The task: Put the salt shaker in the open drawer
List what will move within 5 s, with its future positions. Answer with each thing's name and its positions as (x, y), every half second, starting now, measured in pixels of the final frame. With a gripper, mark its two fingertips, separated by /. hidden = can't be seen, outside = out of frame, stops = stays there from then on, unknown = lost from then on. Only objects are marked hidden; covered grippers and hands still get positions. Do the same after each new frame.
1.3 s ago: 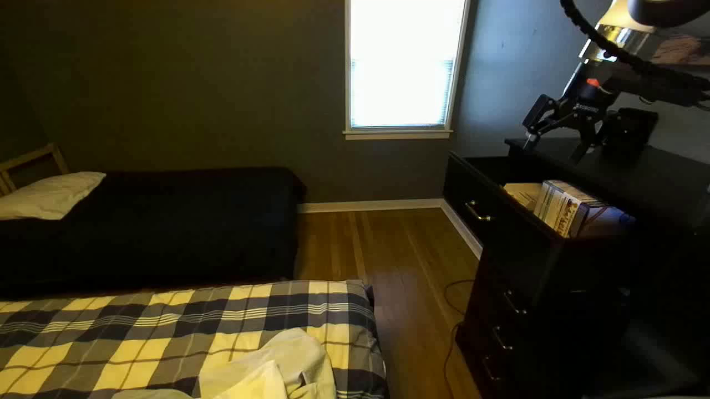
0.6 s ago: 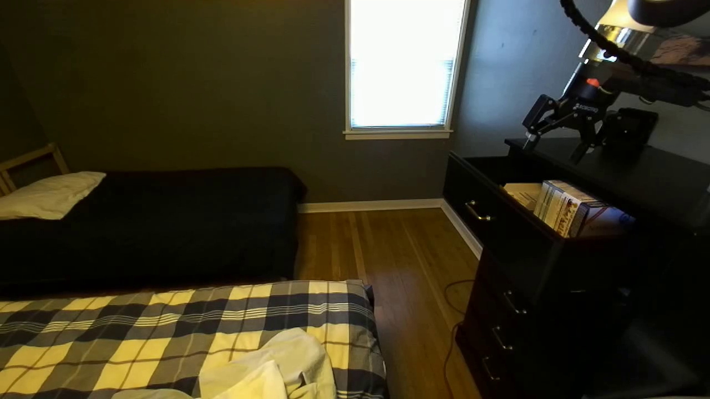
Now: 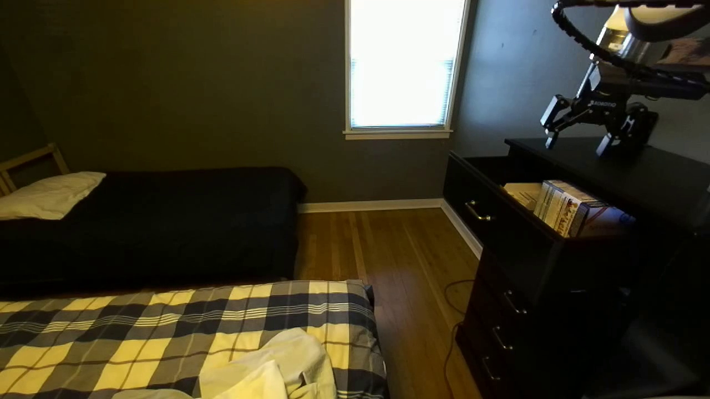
gripper: (600, 154)/(552, 149) (665, 143)/(611, 139) outside/(680, 135) outside outside outside outside outside outside outside outside

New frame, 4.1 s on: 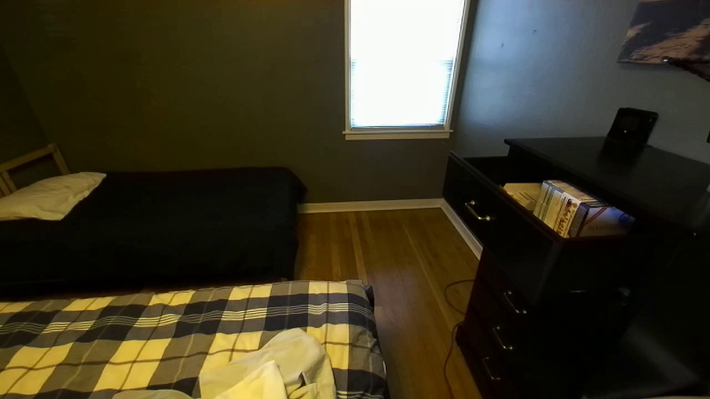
glass salt shaker: hidden hidden hidden (644, 138) (608, 145) (601, 148) (581, 158) (551, 176) (531, 193) (525, 205) (524, 211)
gripper: outside outside outside (663, 130)/(638, 125) (616, 141)/(594, 137) (618, 140)/(596, 136) (598, 150)/(578, 147) (557, 169)/(540, 167) (539, 184)/(523, 182) (534, 198)/(520, 197) (534, 206)/(517, 205)

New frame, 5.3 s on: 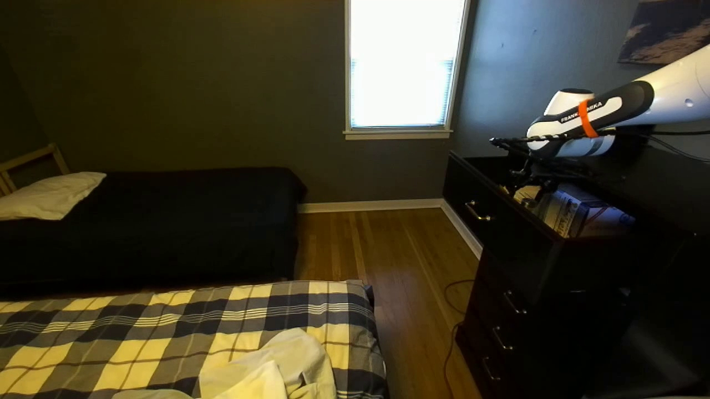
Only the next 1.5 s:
gripper: (536, 201)/(512, 200) (544, 184)/(514, 182) (581, 128)/(543, 124) (605, 97)/(564, 90)

